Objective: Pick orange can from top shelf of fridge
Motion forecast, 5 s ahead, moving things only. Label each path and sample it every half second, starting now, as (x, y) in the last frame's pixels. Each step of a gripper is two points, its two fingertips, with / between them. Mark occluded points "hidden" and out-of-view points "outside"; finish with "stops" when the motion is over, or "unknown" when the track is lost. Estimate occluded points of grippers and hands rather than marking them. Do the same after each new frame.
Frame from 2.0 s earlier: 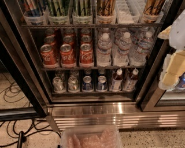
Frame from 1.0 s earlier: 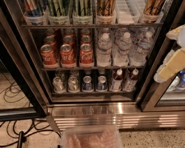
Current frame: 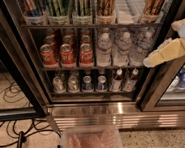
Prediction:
gripper: (146, 63)/(173, 25) (144, 62)/(174, 25) (137, 59)/(174, 27) (127, 48)/(171, 22) (123, 39)/(171, 20) (123, 36)/(170, 19) (124, 29)/(168, 16) (125, 26)/(167, 12) (127, 24)/(168, 11) (130, 24)/(169, 12) (133, 24)/(171, 12)

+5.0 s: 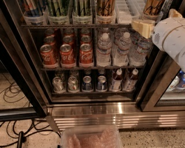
gripper: (133, 24)/(171, 12) (131, 20)/(169, 9) (132, 17)/(164, 7) (134, 14)/(161, 6) (135, 14)/(165, 5) (135, 12)/(166, 3) (138, 11)/(170, 2) (140, 9)/(172, 1) (140, 8)/(171, 0) (141, 7)/(167, 1) (142, 7)/(164, 1)

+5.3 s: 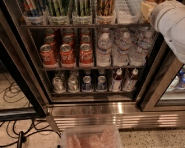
orange can: (153, 8) (152, 8) (152, 5) (150, 1) (147, 1) (152, 5) (153, 10) (151, 13) (134, 22) (110, 35) (96, 46)
gripper: (142, 7)/(162, 2) (142, 6)/(162, 2) (142, 3)/(162, 1) (141, 0)/(161, 0) (136, 0)/(156, 0) (141, 2)/(158, 0) (141, 8)/(156, 0) (139, 12)/(153, 2) (122, 24)/(135, 12) (97, 41)/(108, 25) (85, 53)/(95, 34)

